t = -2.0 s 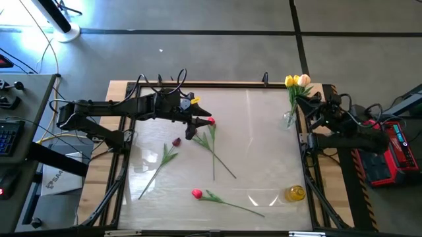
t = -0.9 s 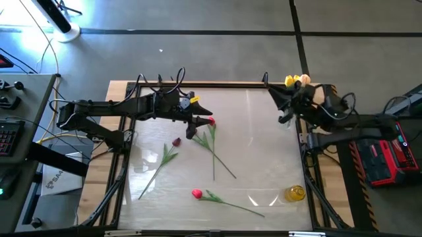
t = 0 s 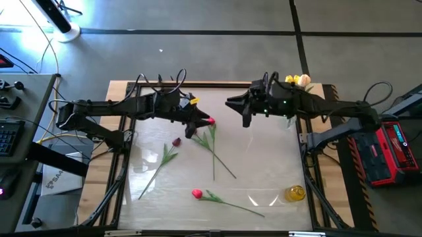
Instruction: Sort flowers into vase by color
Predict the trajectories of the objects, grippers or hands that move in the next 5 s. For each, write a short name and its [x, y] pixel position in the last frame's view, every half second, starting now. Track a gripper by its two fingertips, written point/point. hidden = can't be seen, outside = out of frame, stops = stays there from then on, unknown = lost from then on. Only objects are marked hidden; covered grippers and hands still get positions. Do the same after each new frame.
robot's left gripper: [209, 118]/[210, 123] [190, 126]/[192, 130] [185, 130]/[187, 134] [181, 132]/[182, 137] [173, 128]/[174, 133] [163, 122]/[165, 127] [164, 123]/[166, 127] [170, 126]/[172, 130] [209, 134]/[212, 136] [213, 140]/[220, 142] [210, 141]/[216, 144]
robot's right gripper: [226, 104]/[227, 101] [231, 113]/[231, 112] [225, 133]/[229, 132] [221, 150]/[227, 149] [215, 147]/[220, 146] [210, 141]/[215, 140] [210, 136]/[215, 135] [211, 135]/[216, 133] [241, 122]/[246, 121] [247, 124]/[253, 122] [249, 126]/[254, 125]

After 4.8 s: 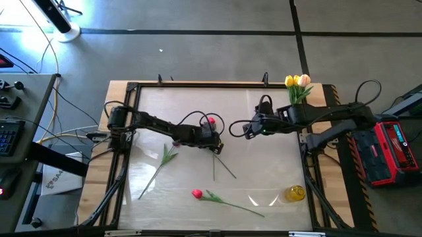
red tulip: [212, 143] [212, 143] [216, 134] [221, 125] [226, 117] [227, 119] [229, 122] [234, 123] [242, 125] [248, 126] [252, 126]
robot's left gripper: [209, 139]/[216, 143] [210, 141]/[213, 143] [214, 140]/[214, 140] [220, 126]/[220, 126] [225, 120]/[225, 120] [227, 125]/[227, 125] [227, 123]/[227, 125] [214, 119]/[215, 125] [195, 110]/[196, 118] [192, 109]/[193, 119] [190, 109]/[192, 119]
robot's right gripper: [248, 126]/[254, 124] [248, 126]/[254, 125] [244, 127]/[250, 125] [235, 131]/[239, 129] [230, 123]/[233, 120] [226, 121]/[228, 118] [227, 121]/[228, 121] [232, 124]/[232, 124] [241, 127]/[241, 127] [246, 130]/[246, 130] [249, 129]/[249, 129]

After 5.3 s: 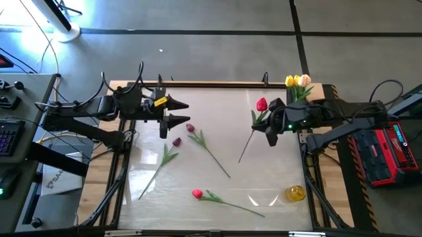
red tulip: [255, 125] [272, 127] [285, 129] [295, 132] [300, 140] [304, 150] [307, 158] [308, 155] [307, 157] [301, 159] [304, 175]
robot's right gripper: [253, 127]/[253, 127] [271, 130]/[271, 130] [282, 132]/[282, 132] [294, 133]/[294, 133] [296, 156]/[296, 156] [304, 166]/[304, 166] [306, 164]/[306, 164] [307, 161]/[307, 161] [306, 163]/[306, 163] [299, 163]/[299, 163] [306, 181]/[306, 180]

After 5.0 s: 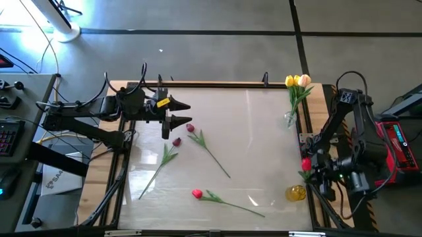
robot's left gripper: [191, 108]/[192, 118] [191, 108]/[192, 119] [191, 108]/[192, 119] [191, 103]/[193, 115] [192, 102]/[193, 113] [192, 115]/[191, 126] [185, 124]/[185, 135] [187, 142]/[188, 150] [196, 159]/[198, 168] [207, 183]/[206, 193] [209, 190]/[207, 199]
robot's right gripper: [306, 181]/[306, 180] [314, 194]/[314, 186] [325, 188]/[322, 181] [300, 139]/[299, 132] [256, 129]/[259, 123] [221, 138]/[225, 132] [217, 148]/[220, 142] [223, 148]/[227, 142] [239, 152]/[243, 146] [252, 154]/[256, 147] [257, 154]/[261, 148]

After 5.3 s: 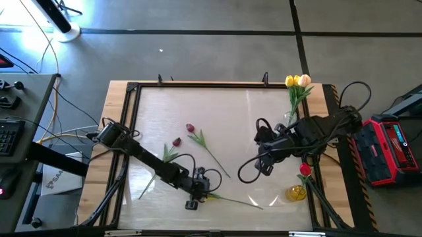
red tulip: [220, 197] [208, 191] [202, 174] [201, 157] [203, 142] [195, 122] [196, 126] [199, 131] [202, 136] [204, 141] [205, 141]
robot's left gripper: [205, 192]/[205, 196] [197, 189]/[197, 189] [186, 163]/[186, 163] [185, 140]/[185, 140] [188, 129]/[188, 129] [181, 105]/[181, 105] [188, 106]/[188, 106] [195, 116]/[195, 116] [204, 125]/[204, 125] stops
robot's right gripper: [258, 156]/[262, 150] [258, 156]/[262, 150] [263, 157]/[267, 150] [237, 161]/[239, 154] [231, 145]/[233, 138] [230, 132]/[234, 125] [227, 127]/[227, 120] [218, 137]/[216, 128] [212, 155]/[208, 148] [212, 155]/[209, 152] [210, 154]/[209, 153]

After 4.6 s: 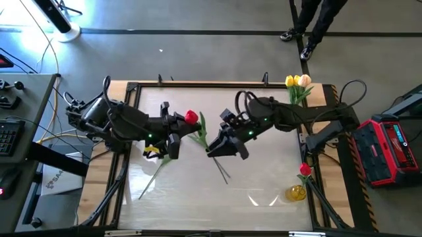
red tulip: [204, 142] [205, 140] [205, 135] [206, 133] [207, 131] [207, 129] [206, 126] [210, 130] [214, 127] [217, 122] [219, 118]
robot's left gripper: [201, 125]/[201, 125] [203, 124]/[203, 124] [203, 119]/[203, 119] [207, 116]/[207, 116] [210, 116]/[208, 114] [210, 117]/[206, 112] [210, 116]/[206, 111] [212, 126]/[209, 121] [213, 140]/[211, 134] [213, 130]/[209, 124] [219, 114]/[215, 110]
robot's right gripper: [210, 156]/[208, 152] [209, 153]/[209, 152] [208, 148]/[208, 147] [208, 146]/[208, 146] [207, 144]/[207, 144] [206, 142]/[206, 142] [206, 139]/[206, 139] [208, 136]/[208, 136] [213, 135]/[213, 135] [217, 132]/[217, 132] [219, 129]/[219, 129]

